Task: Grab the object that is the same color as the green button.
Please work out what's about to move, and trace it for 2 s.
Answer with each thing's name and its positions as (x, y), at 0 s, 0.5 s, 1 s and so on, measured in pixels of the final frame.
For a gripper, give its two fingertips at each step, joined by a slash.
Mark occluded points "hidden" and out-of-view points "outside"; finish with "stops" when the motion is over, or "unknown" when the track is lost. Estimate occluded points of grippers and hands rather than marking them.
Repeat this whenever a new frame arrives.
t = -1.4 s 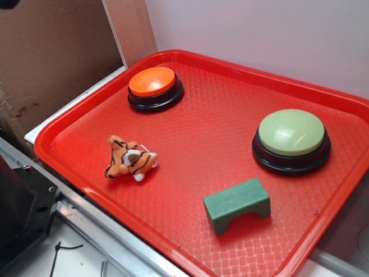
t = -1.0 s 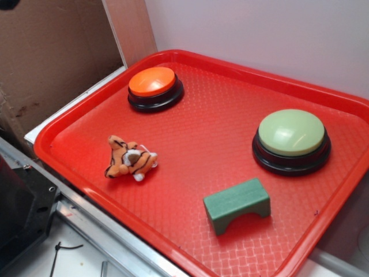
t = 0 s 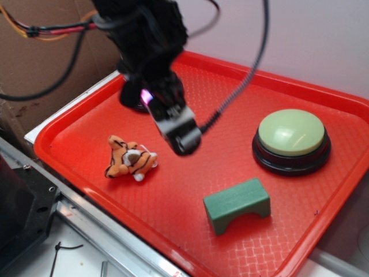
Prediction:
green wooden arch block: (238, 205) (238, 205) (239, 207) (220, 186) (175, 136)
robot's right gripper: (147, 95)/(173, 124) (211, 170)/(236, 213) (234, 200)/(259, 247) (236, 207)/(256, 241) (177, 140)/(197, 168)

